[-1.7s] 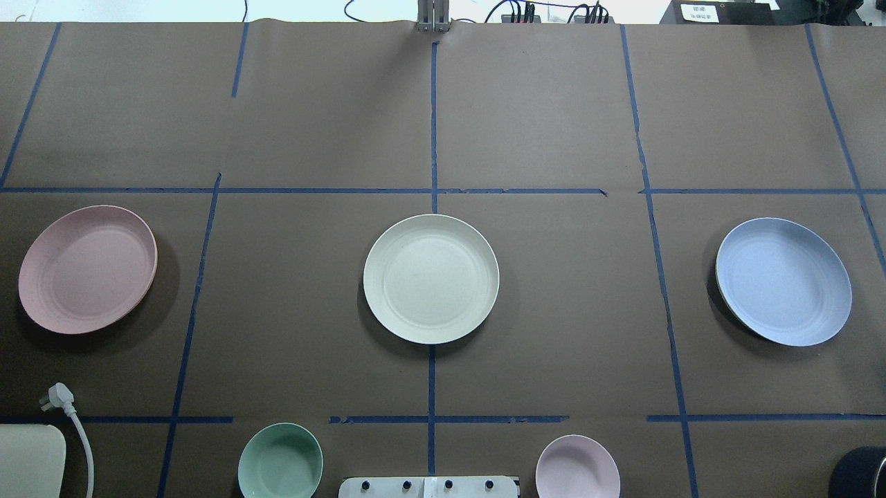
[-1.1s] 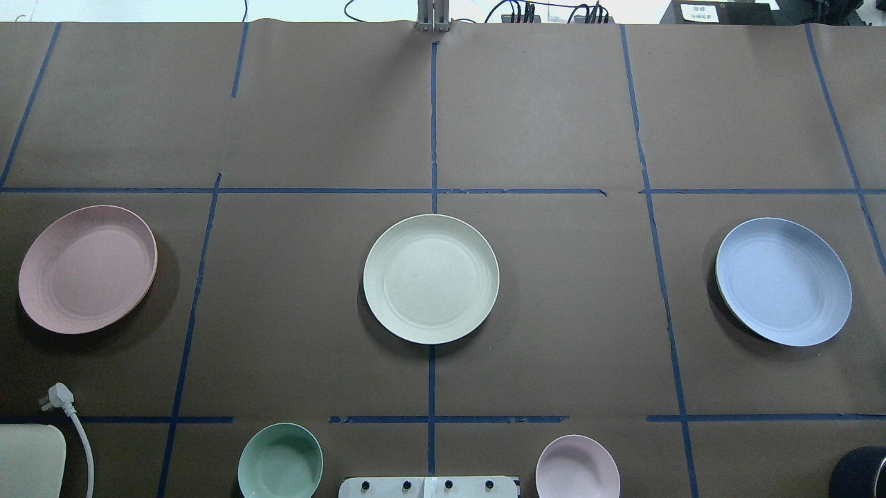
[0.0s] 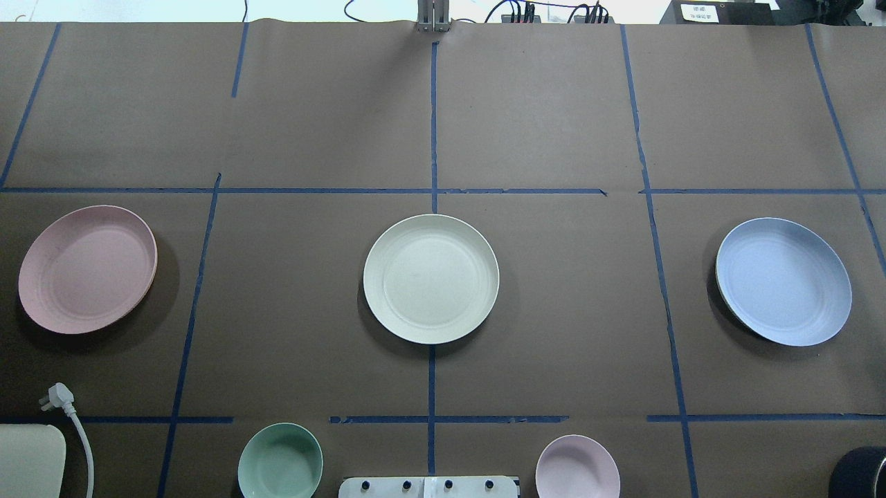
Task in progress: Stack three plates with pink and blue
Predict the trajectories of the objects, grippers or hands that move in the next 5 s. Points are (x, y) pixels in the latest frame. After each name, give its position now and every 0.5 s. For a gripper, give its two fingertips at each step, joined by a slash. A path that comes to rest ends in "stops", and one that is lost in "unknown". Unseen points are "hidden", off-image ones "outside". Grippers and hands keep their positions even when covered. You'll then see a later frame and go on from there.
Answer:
pink plate: (87, 268) (87, 268) (89, 269) (93, 270) (106, 269) (202, 248) (299, 227) (374, 241) (424, 274) (433, 282) (433, 280)
robot's left gripper: outside outside outside/(40, 254) (22, 267)/(51, 265) (44, 272)/(46, 272) (96, 247)/(98, 246) (213, 216)/(215, 215) (333, 267)/(335, 266) (356, 279)/(359, 279) (364, 286)/(368, 285) (342, 275)/(374, 269)

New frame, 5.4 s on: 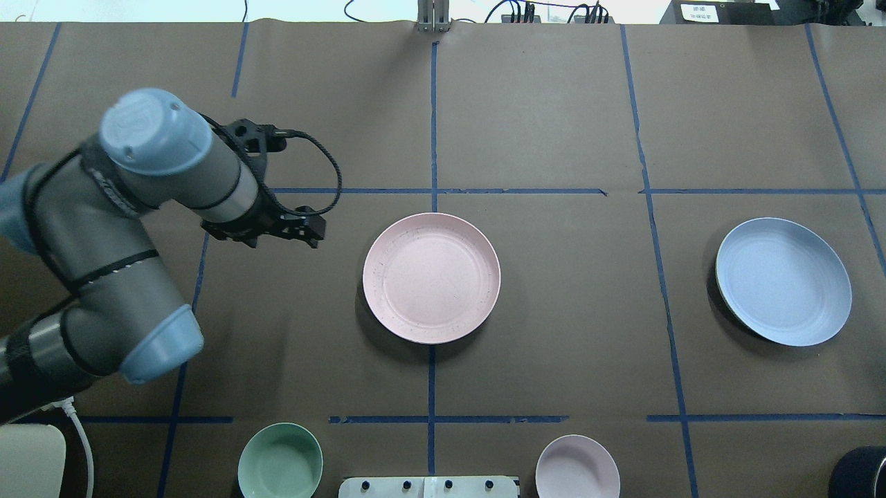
blue plate: (784, 281) (784, 281) (784, 281) (784, 281) (784, 281) (784, 281) (784, 281) (777, 280) (769, 279) (741, 254) (629, 212)
robot's left gripper: (231, 234)/(288, 238) (22, 205)/(83, 226) outside outside outside outside outside outside stops
robot's right gripper: outside outside outside outside (880, 230)/outside (810, 251)/(851, 253) (813, 272)/(852, 274) (822, 279)/(850, 281) (828, 279)/(832, 279) (803, 257)/(805, 257) (687, 212)/(689, 213)

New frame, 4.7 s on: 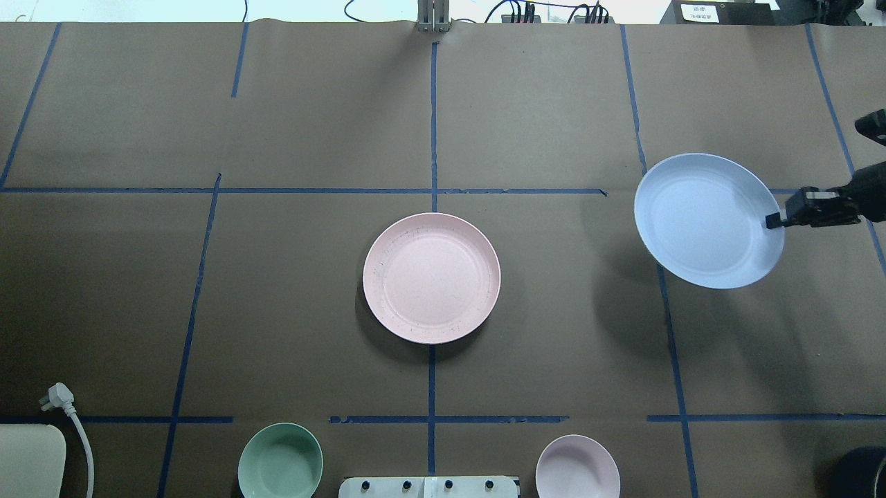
blue plate: (709, 220) (565, 213) (484, 247) (433, 274) stops
robot's right gripper: (760, 225)/(762, 225) (620, 219)/(622, 220) (525, 264)/(527, 265) (493, 281)/(496, 282) (486, 278)/(496, 280) (495, 248)/(536, 256) (605, 192)/(657, 185) (812, 176)/(861, 155) outside outside outside

